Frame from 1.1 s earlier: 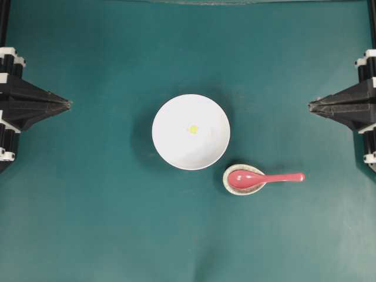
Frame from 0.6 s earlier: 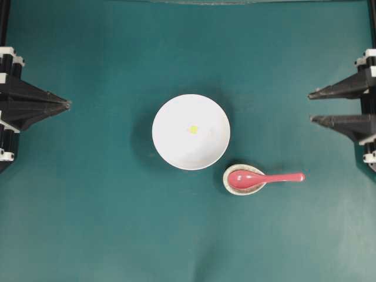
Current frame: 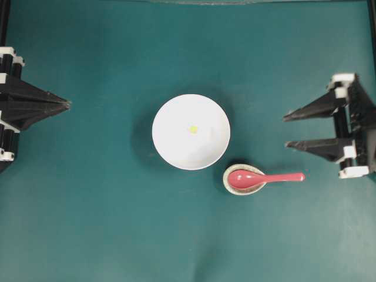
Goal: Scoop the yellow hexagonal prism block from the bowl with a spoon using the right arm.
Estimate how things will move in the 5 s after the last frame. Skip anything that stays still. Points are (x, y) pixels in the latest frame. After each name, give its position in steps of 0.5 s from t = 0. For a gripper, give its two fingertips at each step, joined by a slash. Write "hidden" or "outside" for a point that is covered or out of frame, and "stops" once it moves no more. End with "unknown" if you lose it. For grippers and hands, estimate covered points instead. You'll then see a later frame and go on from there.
red spoon: (261, 179) (261, 179) (261, 179) (261, 179) (261, 178) (261, 177) (260, 176) (252, 166) (238, 150) (224, 135) (218, 129)
robot's right gripper: (292, 152)/(287, 110) (272, 172)/(268, 136) (275, 191)/(271, 157) (274, 190)/(272, 159) (275, 191)/(272, 160) (274, 187)/(273, 167) (274, 188)/(272, 168) (270, 174)/(269, 154) (257, 144)/(257, 123) (241, 130)/(243, 111) (229, 133)/(232, 114)

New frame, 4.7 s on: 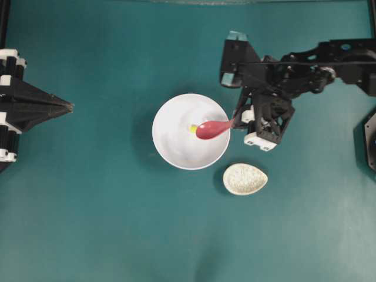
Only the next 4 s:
red spoon: (218, 128) (218, 130) (211, 131) (202, 132) (189, 128) (181, 120) (185, 112) (191, 103) (197, 95)
yellow hexagonal prism block: (193, 129) (193, 129) (187, 131) (180, 134) (168, 129) (162, 122) (167, 113) (174, 104) (181, 94)
robot's right gripper: (234, 132)/(236, 113) (230, 133)/(232, 115) (228, 129)/(231, 111) (214, 134)/(217, 116) (199, 129)/(202, 110) (192, 124)/(196, 105) (196, 114)/(199, 93) (217, 106)/(220, 83) (220, 106)/(223, 83)

